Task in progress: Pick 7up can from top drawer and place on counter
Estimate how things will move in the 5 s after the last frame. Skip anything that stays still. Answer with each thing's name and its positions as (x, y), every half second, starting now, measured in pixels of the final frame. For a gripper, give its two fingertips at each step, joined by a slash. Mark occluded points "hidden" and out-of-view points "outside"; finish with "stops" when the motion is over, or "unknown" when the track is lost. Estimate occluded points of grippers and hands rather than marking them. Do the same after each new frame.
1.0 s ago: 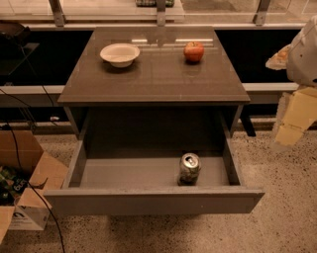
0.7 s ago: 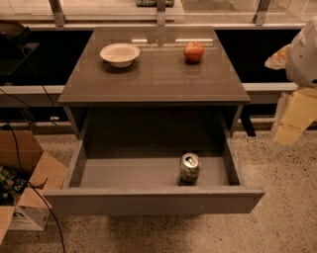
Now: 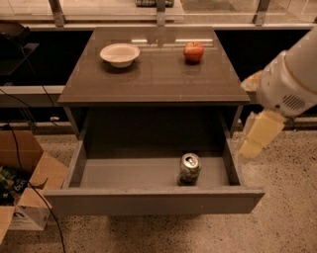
green and silver 7up can: (189, 169) (189, 169) (189, 169) (189, 169) (189, 169) (189, 169) (189, 169) (189, 168) (189, 166) (194, 156) (195, 117)
robot gripper with yellow fingers: (245, 159)/(243, 86) (229, 166)/(230, 97) (222, 168)/(226, 100) (204, 172)/(214, 111) (186, 177)/(201, 122) (186, 178)/(201, 129) (184, 178)/(200, 134) (183, 175)/(194, 145) (183, 171)/(189, 154) (188, 162)/(194, 144) (189, 125)/(197, 105)

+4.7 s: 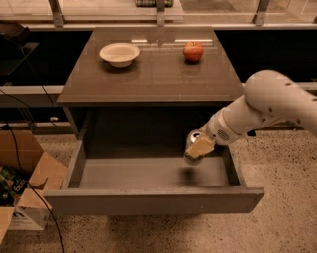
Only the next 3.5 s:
green and silver 7up can: (195, 147) (194, 102) (185, 67) (172, 47) (167, 51) (164, 63) (161, 66) (159, 67)
robot gripper with yellow fingers: (189, 154)/(196, 136) (189, 110)/(197, 89) (180, 75)/(188, 52) (167, 55)/(176, 32) (160, 59)/(169, 39) (159, 67)/(167, 50) (158, 71)/(166, 55) (156, 75)/(167, 54)

